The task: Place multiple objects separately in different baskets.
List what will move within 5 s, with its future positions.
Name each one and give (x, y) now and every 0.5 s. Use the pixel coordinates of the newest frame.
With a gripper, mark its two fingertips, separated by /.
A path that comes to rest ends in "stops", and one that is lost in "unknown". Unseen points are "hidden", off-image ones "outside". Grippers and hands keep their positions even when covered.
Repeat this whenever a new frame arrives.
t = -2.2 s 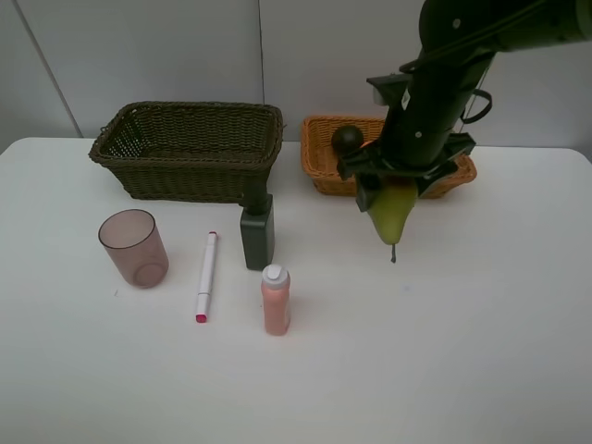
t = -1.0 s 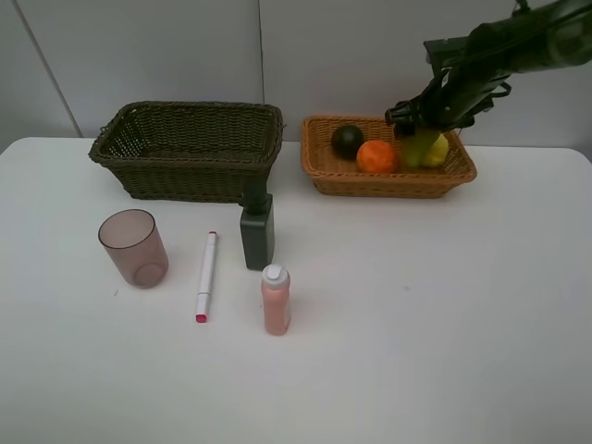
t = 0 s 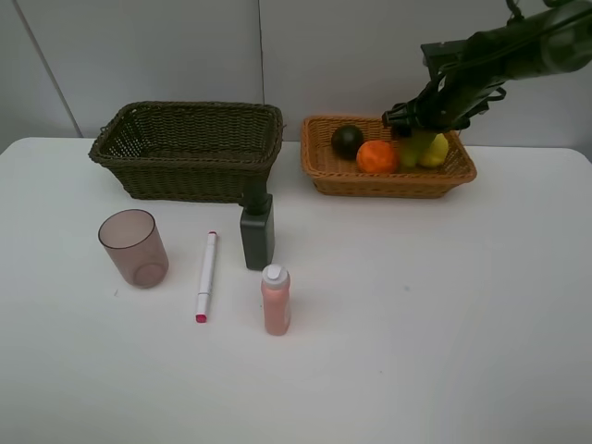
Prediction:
green pear: (415, 145) (398, 145) stops
right gripper: (397, 142)/(435, 140) (391, 145)/(441, 141) (406, 142)/(464, 133) (439, 130)/(507, 123) (487, 152)/(553, 146) (547, 218)/(590, 213) outside outside outside outside outside

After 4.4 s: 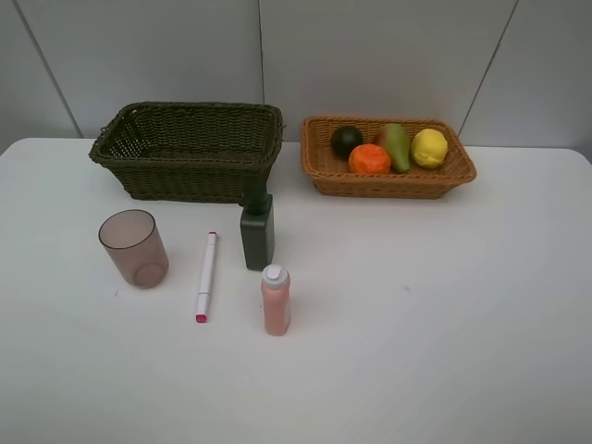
translucent pink cup: (134, 248) (134, 248) (134, 248) (134, 248) (134, 248) (134, 248) (134, 248) (134, 249) (135, 253) (138, 250) (131, 223)
left gripper: outside outside outside outside outside (51, 184)/(35, 172) (115, 220)/(103, 203) (130, 243)/(121, 225) (131, 254)/(128, 241) (127, 250)/(128, 245) (119, 221)/(121, 217)

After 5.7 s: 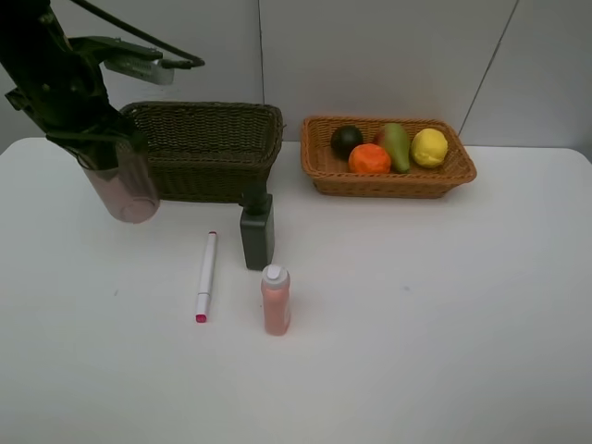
translucent pink cup: (120, 182) (128, 83) (153, 99) (165, 122) (176, 134) (182, 142) (183, 151) (188, 152) (182, 152) stops
left gripper: (106, 176)/(110, 173) (117, 78)/(120, 76) (146, 99)/(149, 96) (160, 122)/(163, 118) (165, 132)/(168, 124) (165, 124)/(166, 112) (165, 106)/(158, 93) (181, 85)/(167, 72) (208, 121)/(247, 115) (221, 166)/(280, 166) (226, 217)/(284, 221)

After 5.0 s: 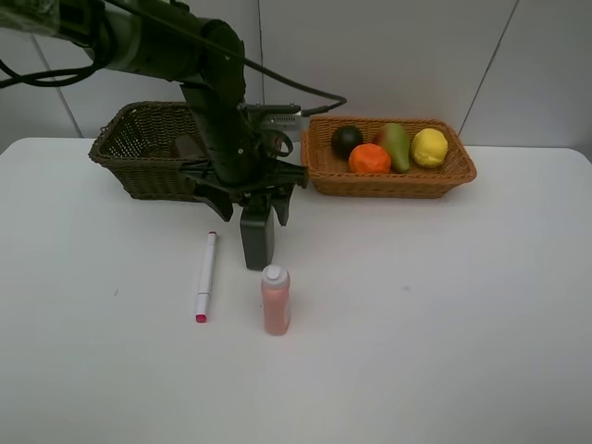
dark green bottle: (257, 228) (258, 230) (259, 230) (238, 173) (210, 112) (214, 94) (227, 103) (228, 106) (233, 130) (249, 136) (253, 137)
left gripper: (227, 221)/(284, 226) (244, 228)/(275, 231) (246, 228)/(274, 232) (225, 168)/(253, 172) (198, 105)/(224, 111) (206, 94)/(227, 101) (220, 106)/(240, 112) (222, 109)/(242, 116) (217, 106)/(251, 121) (218, 99)/(252, 117) (236, 95)/(278, 114)

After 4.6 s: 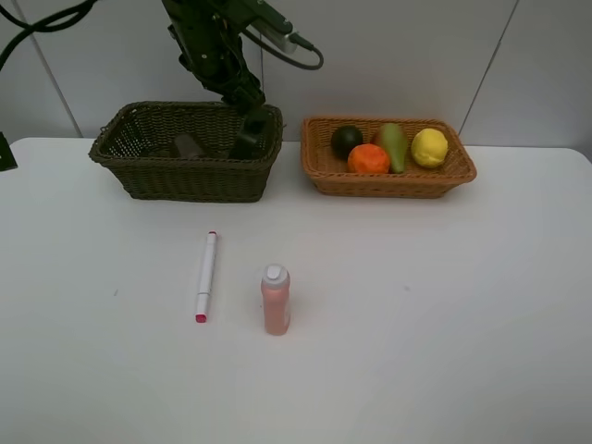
pink bottle with white cap: (276, 300) (276, 300) (276, 300) (276, 300) (276, 300) (276, 300) (275, 300) (274, 300) (273, 300) (264, 252) (250, 170)
left gripper: (218, 97)/(253, 117) (240, 94)/(285, 113) (262, 92)/(317, 110) (264, 135)/(323, 153) (247, 213)/(305, 232) (240, 267)/(295, 288) (242, 290)/(292, 310) (249, 292)/(289, 309) (256, 293)/(286, 308) (251, 246)/(276, 259) (237, 165)/(262, 178)

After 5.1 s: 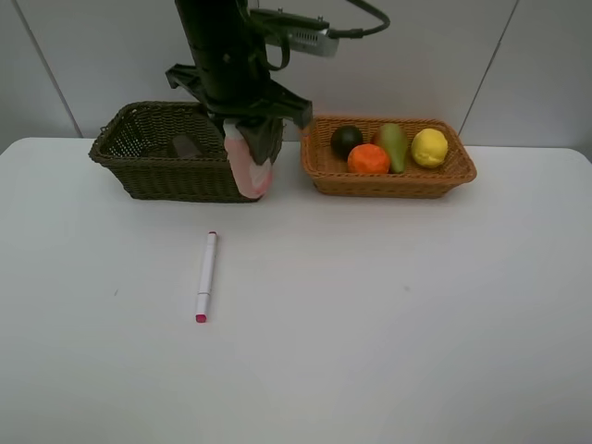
pink bottle with white cap: (248, 157) (219, 115) (211, 120) (209, 129) (211, 141) (214, 153) stops
left gripper: (235, 152)/(260, 165) (209, 113)/(231, 124) (202, 118)/(223, 128) (201, 120)/(224, 133) (202, 120)/(231, 138) (203, 119)/(237, 143) (179, 98)/(223, 123) (155, 77)/(210, 104) (143, 107)/(205, 131) (145, 194)/(211, 207) (146, 239)/(215, 247)

